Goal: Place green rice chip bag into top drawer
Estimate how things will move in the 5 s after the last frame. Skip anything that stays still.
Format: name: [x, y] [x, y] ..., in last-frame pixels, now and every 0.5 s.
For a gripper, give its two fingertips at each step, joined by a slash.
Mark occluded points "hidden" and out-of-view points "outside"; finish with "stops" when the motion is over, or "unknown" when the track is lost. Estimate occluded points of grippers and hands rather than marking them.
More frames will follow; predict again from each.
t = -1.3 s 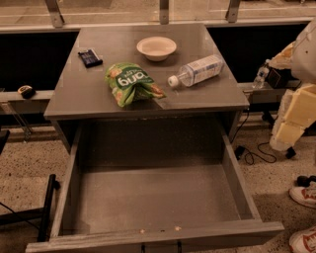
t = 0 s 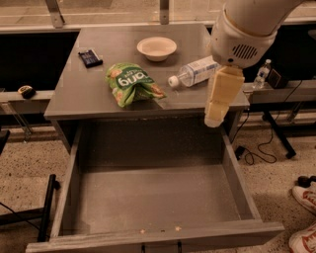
green rice chip bag: [133, 84] [133, 84] [133, 84] [133, 84] [133, 84] [133, 84] [131, 83] [128, 82] [127, 82] [125, 73] [122, 64]
robot gripper with yellow fingers: [212, 124]/[209, 48] [190, 106]/[198, 48] [167, 89]/[189, 47] [167, 88]/[192, 48] [162, 83]/[195, 48] [126, 76]/[170, 49] [117, 85]/[160, 59] [122, 103]/[158, 73] [123, 108]/[155, 79] [126, 102]/[148, 80] [128, 96]/[141, 81]

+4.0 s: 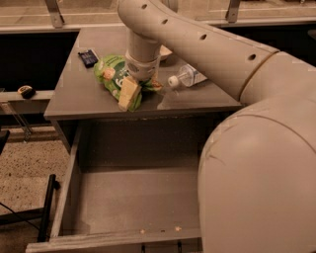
green rice chip bag: [127, 82] [125, 73] [122, 64] [120, 62] [117, 75] [114, 87] [116, 104] [121, 122] [125, 140] [128, 169] [127, 179]
robot gripper with yellow fingers: [123, 108]/[155, 79] [126, 102]/[148, 80] [128, 96]/[141, 81] [131, 96]/[137, 86] [134, 110]/[139, 100] [137, 125]/[142, 114] [141, 138]/[145, 128] [147, 152]/[149, 141] [153, 166]/[154, 155] [154, 189]/[154, 178] [154, 197]/[154, 185]

